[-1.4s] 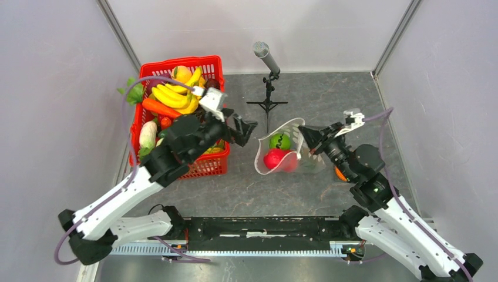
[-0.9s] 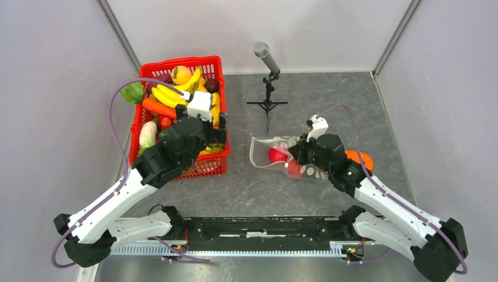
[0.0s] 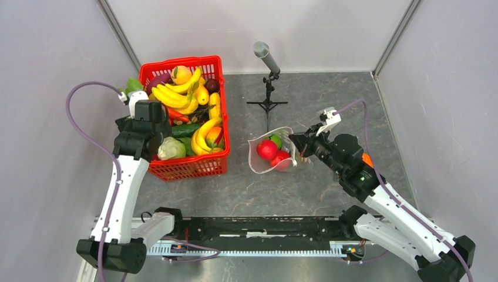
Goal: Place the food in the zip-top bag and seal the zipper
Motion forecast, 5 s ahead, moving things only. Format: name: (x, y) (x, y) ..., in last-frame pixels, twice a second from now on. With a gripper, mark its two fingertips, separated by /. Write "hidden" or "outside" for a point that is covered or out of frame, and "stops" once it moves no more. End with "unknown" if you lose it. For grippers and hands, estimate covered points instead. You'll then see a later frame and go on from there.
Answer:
clear dotted zip-top bag: (275, 151) (275, 151) (275, 152) (275, 152) (275, 152) (275, 152) (274, 152) (275, 152) (280, 155) (289, 154) (289, 153)
white radish with green leaves: hidden hidden hidden (168, 111) (212, 118) (246, 138) (263, 145) (275, 147) (285, 154) (293, 158) (295, 158)
red apple: (267, 150) (267, 150) (267, 151) (267, 151) (267, 151) (267, 151) (267, 152) (268, 152) (270, 150) (279, 149) (283, 148)
red-pink peach: (281, 160) (281, 160) (281, 160) (281, 160) (281, 160) (281, 160) (279, 161) (278, 162) (281, 164) (289, 166) (292, 166)
small green watermelon: (275, 142) (274, 142) (274, 142) (274, 142) (274, 142) (274, 142) hidden hidden hidden (291, 144) (295, 144)
robot's left gripper: (135, 139)/(159, 129) (141, 142)/(157, 134) (141, 137)/(153, 130) (163, 120)/(174, 116) (199, 118)/(208, 118) (238, 140)/(247, 144) (253, 150)/(263, 155) (270, 144)/(280, 147) (274, 146)/(289, 150) (267, 130)/(284, 140) (214, 116)/(239, 120)
robot's right gripper: (290, 134)/(290, 134) (290, 134)/(290, 134) (289, 134)/(289, 134) (289, 135)/(289, 135) (289, 135)/(289, 135) (288, 134)/(288, 134) (286, 135)/(286, 135) (285, 138)/(285, 138) (289, 136)/(289, 136) (305, 134)/(305, 134) (304, 136)/(304, 136)

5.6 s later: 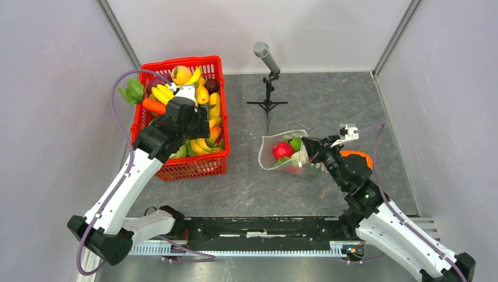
small yellow banana bunch: (205, 137) (204, 137) (200, 132) (191, 124) (222, 126) (244, 140) (264, 152) (268, 146) (273, 146) (273, 141) (275, 140)
red apple: (282, 150) (282, 151) (282, 151) (282, 151) (282, 151) (282, 151) (282, 151) (280, 149) hidden (291, 140) (293, 149)
small green watermelon: (295, 144) (294, 145) (294, 145) (294, 145) (293, 145) (292, 145) (290, 145) hidden (294, 137) (299, 133) (304, 143)
robot's left gripper: (186, 127)/(207, 126) (189, 135)/(206, 136) (185, 131)/(196, 131) (174, 124)/(185, 123) (209, 122)/(218, 124) (245, 139)/(251, 142) (254, 147)/(261, 151) (259, 139)/(267, 142) (264, 140)/(273, 142) (259, 137)/(268, 138) (265, 131)/(279, 130)
robot's right gripper: (304, 137)/(304, 137) (302, 136)/(302, 136) (303, 136)/(303, 136) (302, 137)/(302, 137) (302, 137)/(302, 137) (300, 137)/(300, 137) (296, 138)/(296, 138) (286, 142)/(286, 142) (280, 150)/(280, 150) (279, 154)/(279, 154) (280, 147)/(280, 147)

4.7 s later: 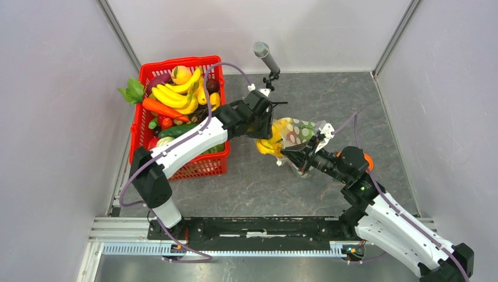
clear dotted zip-top bag: (296, 145) (295, 157) (294, 169) (292, 175) (292, 173) (294, 171) (295, 171) (295, 170) (295, 170) (296, 175) (291, 174)
white radish with green leaves: (296, 157) (293, 167) (290, 177) (292, 179) (295, 175) (297, 173) (298, 172) (298, 171) (298, 171) (294, 179) (285, 181)
small yellow banana bunch: (273, 138) (277, 143) (280, 147) (272, 155) (268, 157) (274, 155) (278, 153) (280, 151) (279, 151) (282, 154) (282, 154)
red apple: (291, 140) (295, 156) (300, 173) (292, 182) (290, 180) (292, 179) (293, 178) (293, 177) (293, 177) (298, 182) (295, 183)
small green watermelon: (302, 132) (305, 153) (309, 174) (302, 192) (302, 192) (305, 190) (307, 188) (306, 188) (304, 189) (310, 186) (307, 180)
robot's left gripper: (261, 134)/(271, 135) (270, 129)/(287, 129) (256, 123)/(277, 127) (256, 139)/(274, 144) (249, 143)/(268, 151) (251, 158)/(270, 168) (249, 159)/(270, 168) (253, 160)/(272, 166) (258, 162)/(270, 166) (261, 162)/(263, 162) (257, 152)/(259, 153)
robot's right gripper: (280, 150)/(280, 150) (283, 144)/(283, 144) (287, 147)/(287, 147) (284, 150)/(284, 150) (282, 150)/(282, 150) (285, 147)/(285, 147) (289, 145)/(289, 145) (289, 145)/(289, 145) (290, 144)/(290, 144) (289, 144)/(289, 144) (280, 154)/(280, 154)

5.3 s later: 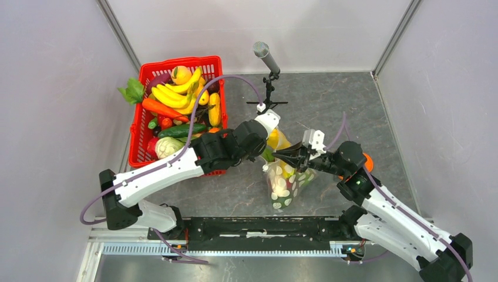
clear dotted zip-top bag: (286, 171) (274, 171) (284, 182) (288, 187) (289, 186) (276, 160) (281, 165) (290, 175) (292, 183) (290, 184) (284, 179)
white radish with green leaves: (278, 181) (270, 179) (275, 190) (279, 193) (280, 190) (269, 171) (277, 179) (281, 187) (280, 191) (279, 191) (276, 189)
small yellow banana bunch: (280, 152) (275, 153) (276, 162) (282, 167) (285, 166) (273, 139) (278, 147) (287, 153) (293, 158) (289, 161) (277, 157)
red apple: (289, 181) (265, 178) (286, 189) (291, 195) (292, 195) (281, 174) (286, 181) (292, 187) (293, 193) (293, 193) (285, 186)
red-pink peach: (276, 183) (263, 181) (274, 191) (279, 195) (280, 194) (268, 174) (277, 184) (282, 190) (282, 194) (282, 194) (276, 190)
small green watermelon: (302, 176) (285, 175) (299, 187) (304, 194) (305, 196) (289, 175) (289, 184) (302, 191) (307, 197) (306, 197) (300, 189)
robot's left gripper: (254, 142)/(256, 144) (247, 142)/(248, 143) (249, 148)/(251, 150) (264, 155)/(266, 156) (267, 160)/(268, 161) (248, 132)/(250, 132) (253, 145)/(255, 145) (269, 144)/(270, 145) (272, 145)/(273, 146) (275, 148)/(282, 160) (240, 118)/(261, 131)
robot's right gripper: (272, 153)/(272, 153) (273, 155)/(273, 155) (272, 160)/(272, 160) (275, 165)/(275, 165) (280, 168)/(280, 168) (262, 146)/(262, 146) (278, 174)/(278, 174) (281, 168)/(281, 168) (284, 168)/(284, 168) (286, 168)/(286, 168) (280, 165)/(280, 165)

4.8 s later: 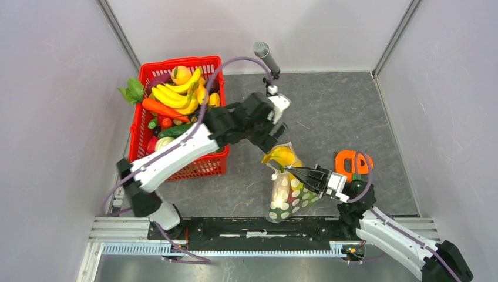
clear dotted zip-top bag: (290, 184) (271, 169) (278, 177) (283, 174) (286, 171) (286, 171) (276, 140) (272, 144) stops
white radish with green leaves: (281, 192) (266, 182) (283, 188) (288, 184) (290, 181) (290, 180) (284, 149) (279, 155) stops
small yellow banana bunch: (284, 160) (263, 149) (271, 164) (276, 165) (279, 165) (280, 164) (276, 131) (271, 134) (273, 134) (273, 135) (272, 138)
red apple: (294, 192) (265, 175) hidden hidden hidden hidden (262, 139) (254, 141) (260, 140) (262, 141) (262, 143)
red-pink peach: (282, 193) (262, 183) (274, 192) (280, 191) (284, 189) (284, 188) (271, 156) (263, 157) (265, 156) (268, 157) (272, 161)
small green watermelon: (307, 195) (283, 178) (288, 203) (295, 200) (300, 197) (300, 196) (288, 163) (277, 168) (279, 167) (283, 168) (286, 170)
robot's left gripper: (257, 128)/(274, 144) (228, 114)/(250, 121) (248, 126)/(265, 135) (251, 142)/(267, 151) (255, 153)/(265, 160) (262, 155)/(262, 155) (255, 121)/(255, 121) (246, 113)/(246, 113) (257, 114)/(257, 114) (245, 108)/(263, 113) (223, 100)/(246, 106)
robot's right gripper: (284, 167)/(284, 167) (275, 156)/(275, 156) (288, 166)/(288, 166) (294, 154)/(294, 154) (297, 151)/(297, 151) (296, 151)/(296, 151) (294, 125)/(294, 125) (297, 138)/(297, 138) (290, 142)/(290, 142) (286, 137)/(286, 137) (286, 136)/(286, 136)

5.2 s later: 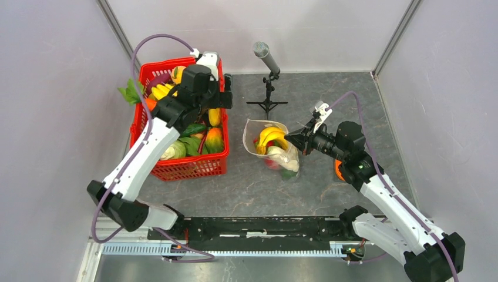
yellow-orange mango: hidden hidden hidden hidden hidden hidden hidden (213, 89) (235, 112) (262, 143) (273, 140)
robot's left gripper: (208, 93)/(231, 96) (203, 93)/(225, 93) (193, 89)/(216, 86) (194, 89)/(213, 88) (193, 92)/(213, 90) (192, 94)/(212, 92) (193, 95)/(206, 94) (203, 87)/(215, 86) (232, 114)/(242, 116) (256, 141)/(263, 149) (272, 135)/(276, 146)

